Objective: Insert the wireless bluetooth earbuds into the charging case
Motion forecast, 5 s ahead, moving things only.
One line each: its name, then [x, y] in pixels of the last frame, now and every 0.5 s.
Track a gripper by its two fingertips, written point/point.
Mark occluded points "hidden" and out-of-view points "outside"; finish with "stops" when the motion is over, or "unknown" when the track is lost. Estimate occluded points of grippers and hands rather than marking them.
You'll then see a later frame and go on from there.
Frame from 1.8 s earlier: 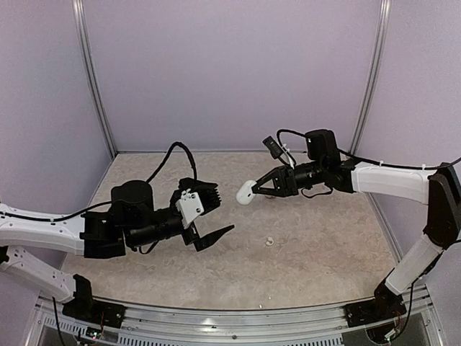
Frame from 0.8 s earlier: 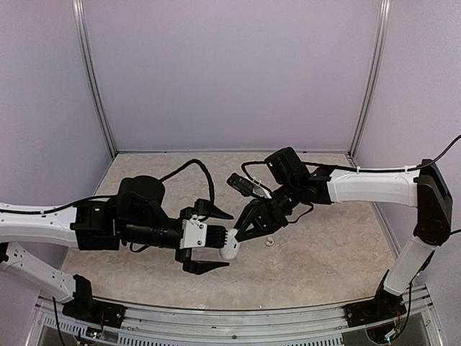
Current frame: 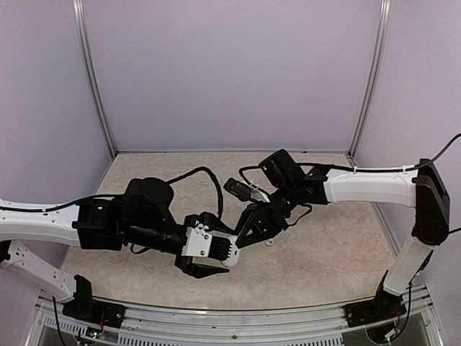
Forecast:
white charging case: [230, 252] [230, 252] [230, 233] [230, 205] [234, 183] [239, 178] [239, 185] [240, 187] [260, 176] [256, 191] [254, 197]
robot's left gripper: [235, 235]/[228, 271] [235, 237]/[228, 269] [231, 220]/[230, 251] [225, 193]/[230, 218] [229, 170]/[239, 183] [233, 173]/[243, 179] [236, 183]/[247, 187] [237, 184]/[249, 189] [206, 157]/[217, 180] [237, 189]/[241, 219] [239, 195]/[243, 212]
robot's right gripper: [237, 245]/[233, 244] [237, 246]/[233, 245] [247, 214]/[242, 205] [271, 182]/[281, 153] [252, 216]/[261, 182] [247, 201]/[255, 175] [243, 197]/[247, 183] [244, 197]/[246, 187] [261, 184]/[264, 174] [260, 197]/[261, 186] [258, 206]/[257, 195]

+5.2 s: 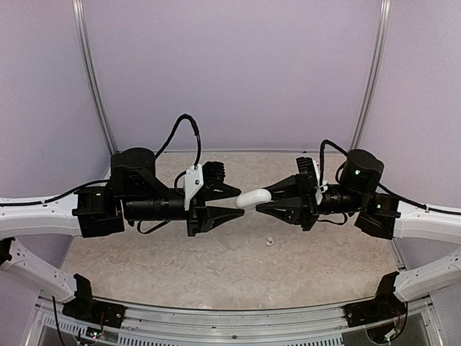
white charging case: [253, 199] [254, 201] [254, 204] [255, 205] [255, 205] [255, 205] [255, 204] [254, 202] [254, 200] [259, 195] [273, 186]
robot's left gripper: [240, 193]/[243, 213] [243, 199]/[245, 209] [243, 200]/[244, 210] [245, 205]/[246, 215] [245, 204]/[245, 214] [244, 204]/[245, 214] [245, 204]/[245, 213] [244, 190]/[248, 212] [236, 175]/[241, 194] [226, 167]/[234, 185] [240, 190]/[247, 204]
robot's right gripper: [258, 206]/[257, 195] [257, 208]/[256, 196] [255, 221]/[253, 203] [253, 218]/[252, 206] [253, 220]/[251, 204] [253, 219]/[252, 203] [253, 215]/[252, 204] [253, 214]/[252, 203] [253, 214]/[252, 203] [257, 211]/[257, 201] [279, 190]/[281, 184]

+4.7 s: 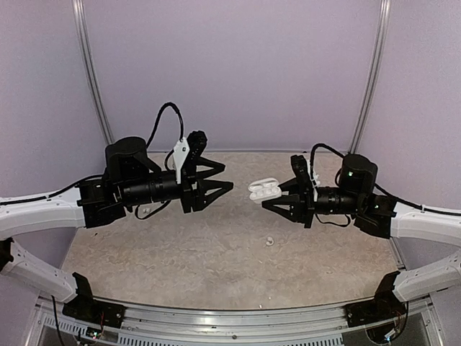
white charging case: [264, 190] [280, 183] [297, 175] [303, 172] stops
robot's left gripper: [224, 168]/[232, 185] [261, 216]/[267, 226] [280, 238]/[284, 242] [273, 238]/[277, 240] [275, 241]/[278, 243] [269, 240]/[272, 241] [268, 240]/[271, 241] [264, 239]/[269, 241] [262, 237]/[268, 239] [268, 238]/[274, 240] [272, 238]/[277, 241]
robot's right gripper: [264, 203]/[264, 195] [292, 182]/[295, 177] [299, 180]/[302, 176] stops

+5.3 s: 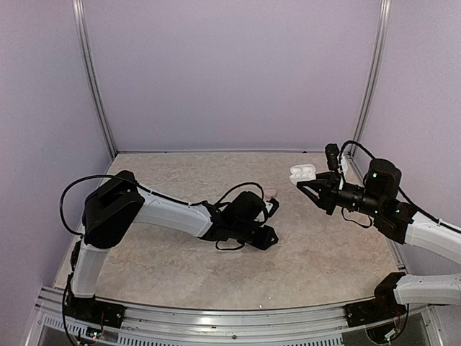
white charging case: [303, 174] [303, 175] [303, 175] [303, 175] [300, 178] [286, 191] [266, 207] [257, 208] stops
white earbud: hidden hidden hidden hidden [251, 224] [238, 198] [240, 201] [250, 211] stops
robot's left gripper: [271, 239]/[277, 241] [270, 237]/[276, 240] [267, 236]/[272, 238] [266, 235]/[268, 236] [250, 226]/[251, 227] [231, 190]/[231, 191] [240, 205]/[240, 206] [246, 210]/[246, 211] [249, 211]/[250, 212] [248, 207]/[250, 215] [240, 195]/[242, 204]
robot's right gripper: [299, 184]/[302, 180] [299, 185]/[302, 181] [299, 185]/[302, 181] [299, 185]/[302, 181] [297, 188]/[300, 183] [288, 198]/[289, 192] [263, 218]/[262, 209] [256, 223]/[255, 213] [256, 222]/[255, 213] [257, 220]/[256, 211] [257, 219]/[256, 209]

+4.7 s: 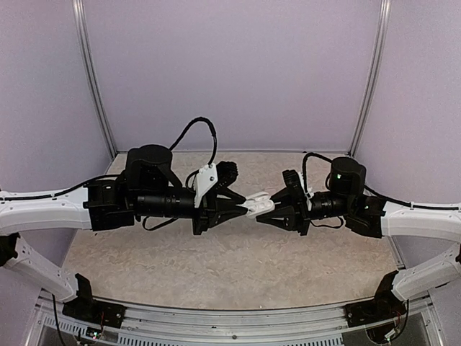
white charging case: [258, 205] [258, 205] [258, 205] [258, 206] [259, 210] [260, 214] [259, 209] [262, 204] [256, 205] [254, 206] [251, 209]
white earbud: [251, 208] [251, 208] [251, 209] [252, 210] [254, 214] [255, 218] hidden hidden hidden hidden [245, 214]
robot's left gripper: [244, 201]/[246, 211] [242, 198]/[243, 206] [246, 205]/[248, 212] [247, 208]/[248, 211] [250, 215]/[250, 216] [249, 216]/[250, 220] [223, 177]/[227, 188] [150, 173]/[160, 172] [202, 185]/[211, 193] [243, 191]/[250, 206] [243, 188]/[251, 200]
robot's right gripper: [257, 219]/[256, 209] [257, 218]/[256, 209] [257, 219]/[256, 209] [257, 219]/[256, 210] [258, 224]/[257, 215] [258, 227]/[257, 218] [258, 220]/[258, 211] [261, 214]/[261, 205] [256, 215]/[256, 209] [253, 216]/[253, 209] [251, 222]/[251, 215]

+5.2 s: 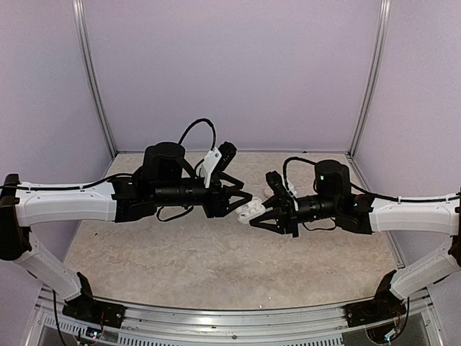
white charging case: [250, 210] [250, 208] [252, 205] [252, 205] [252, 205] [253, 204] [257, 202] [262, 201] stops
white earbud: [245, 214] [245, 212] [246, 209] [246, 209] [246, 209] [247, 208] [251, 206] [256, 205] stops
white earbud: hidden [146, 210] [146, 210] hidden hidden hidden hidden hidden [224, 242] stops
robot's left gripper: [242, 185]/[250, 197] [216, 169]/[227, 177] [139, 190]/[154, 185] [138, 212]/[151, 209] [142, 211]/[153, 209] [157, 208]/[162, 207] [219, 223]/[224, 227] [227, 241]/[232, 251] [210, 226]/[219, 240] [212, 215]/[219, 222] [217, 225]/[222, 230]
robot's right gripper: [250, 223]/[250, 216] [251, 219]/[251, 212] [253, 217]/[253, 210] [253, 216]/[253, 209] [253, 216]/[253, 209] [253, 216]/[254, 209] [258, 213]/[258, 206] [262, 213]/[262, 206] stops

